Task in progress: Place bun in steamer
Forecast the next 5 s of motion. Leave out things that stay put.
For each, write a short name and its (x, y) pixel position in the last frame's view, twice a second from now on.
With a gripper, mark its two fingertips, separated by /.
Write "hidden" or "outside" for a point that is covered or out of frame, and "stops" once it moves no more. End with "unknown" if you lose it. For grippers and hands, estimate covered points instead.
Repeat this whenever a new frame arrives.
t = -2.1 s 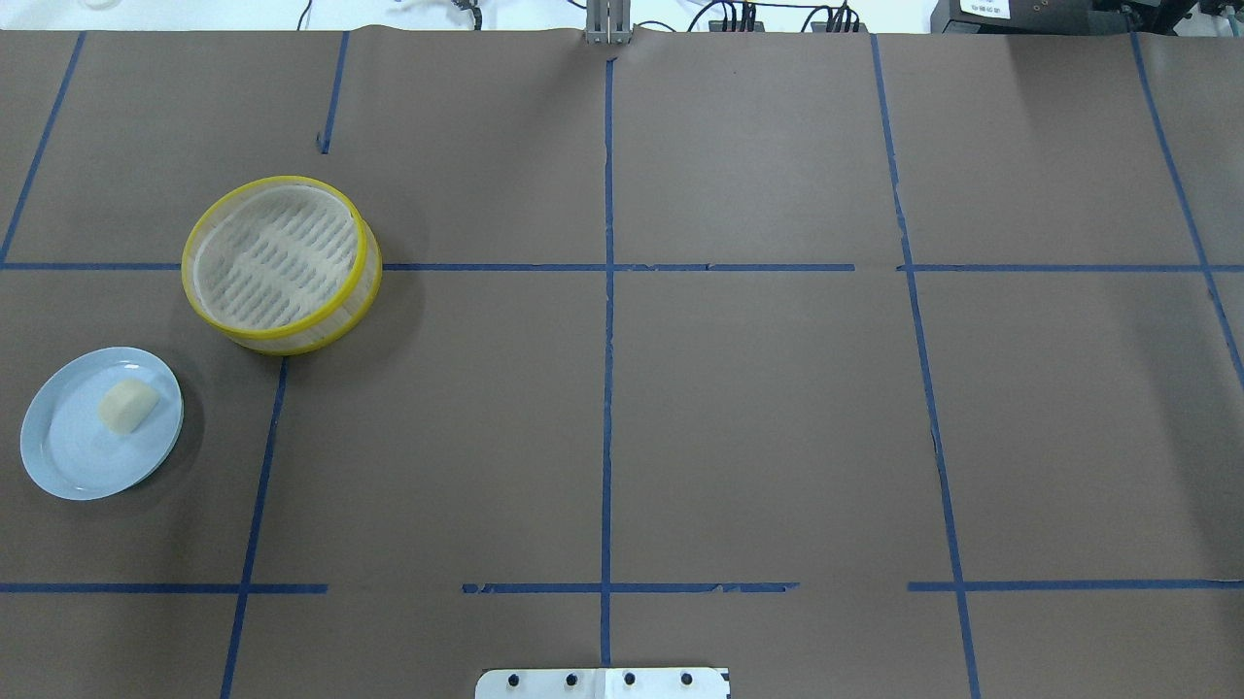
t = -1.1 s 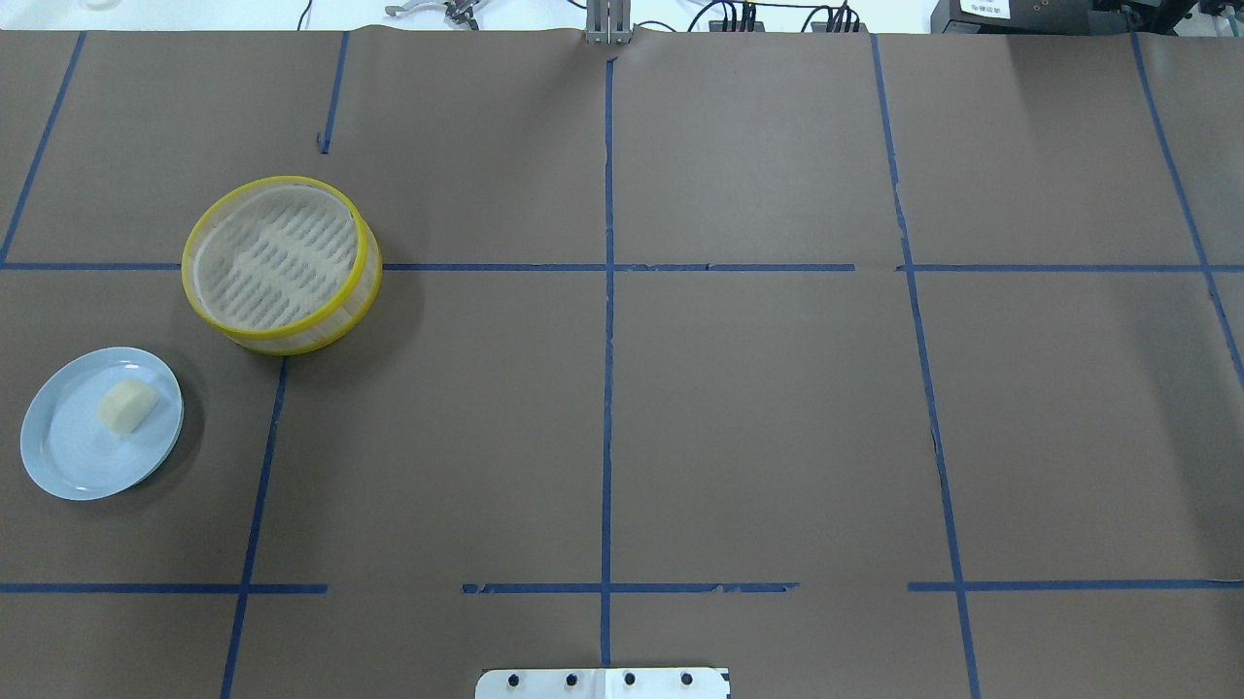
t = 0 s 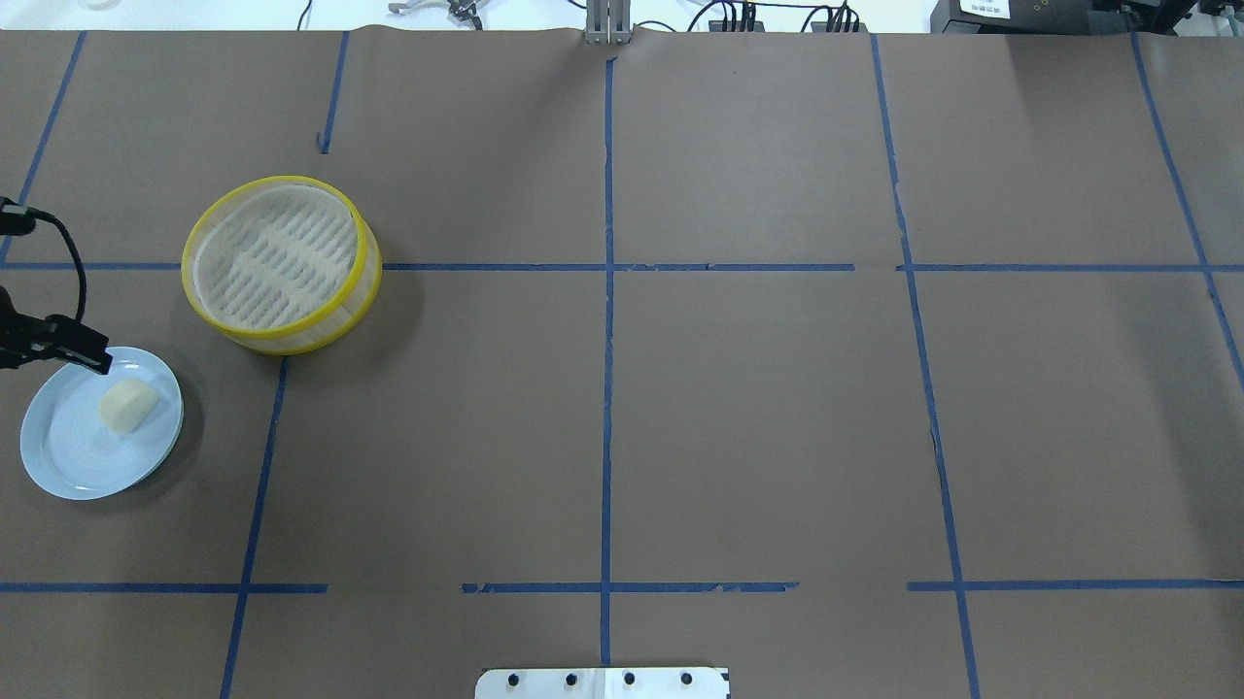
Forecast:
white bun: (128, 406) (128, 406) (128, 406) (129, 407) (130, 407) (130, 407) (130, 406) (51, 341) (106, 277) (208, 221) (253, 241)
robot's left gripper: (33, 364)/(114, 369) (73, 382)/(146, 386) (82, 398)/(155, 404) (86, 404)/(157, 410) (100, 408)/(152, 412) (118, 409)/(142, 411) (116, 406)/(132, 408) (37, 362)/(55, 366) (37, 230)/(58, 234) (195, 222)/(213, 225) (242, 248)/(258, 251)

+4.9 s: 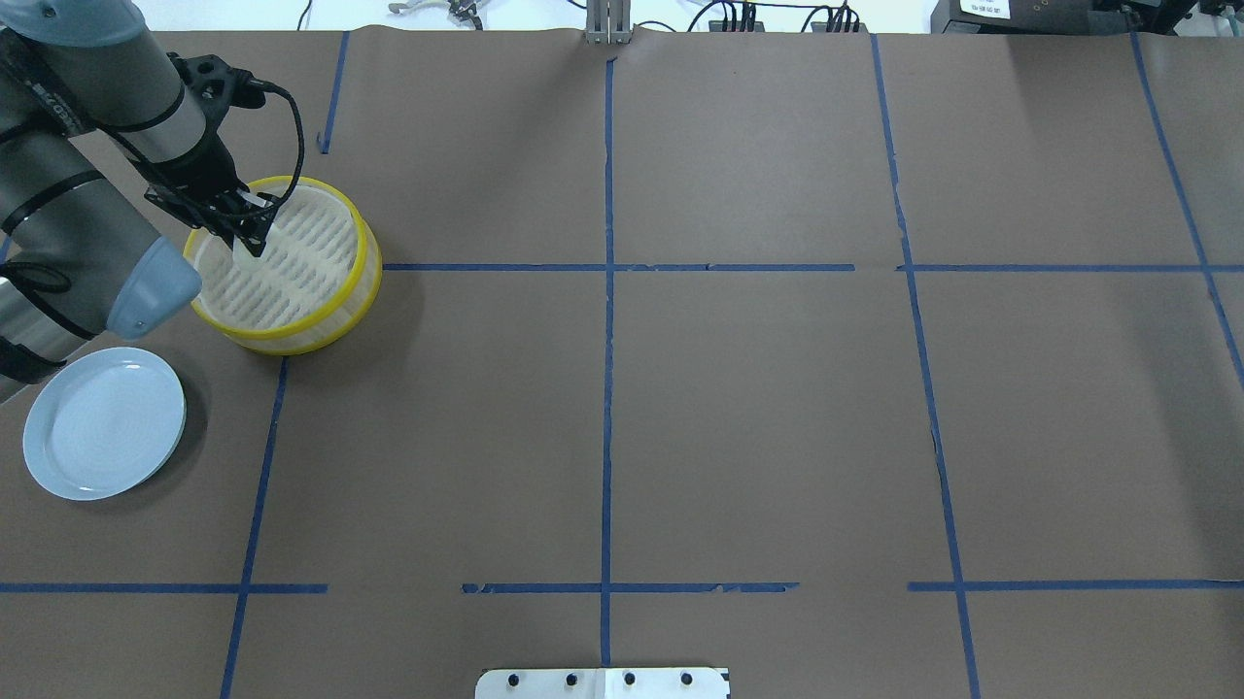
white bun: (249, 237) (268, 253) (276, 261) stops
robot's left gripper: (240, 245)/(256, 248) (256, 258)/(271, 261) (256, 262)/(287, 268) (225, 242)/(295, 257) (91, 170)/(171, 189) outside outside outside stops

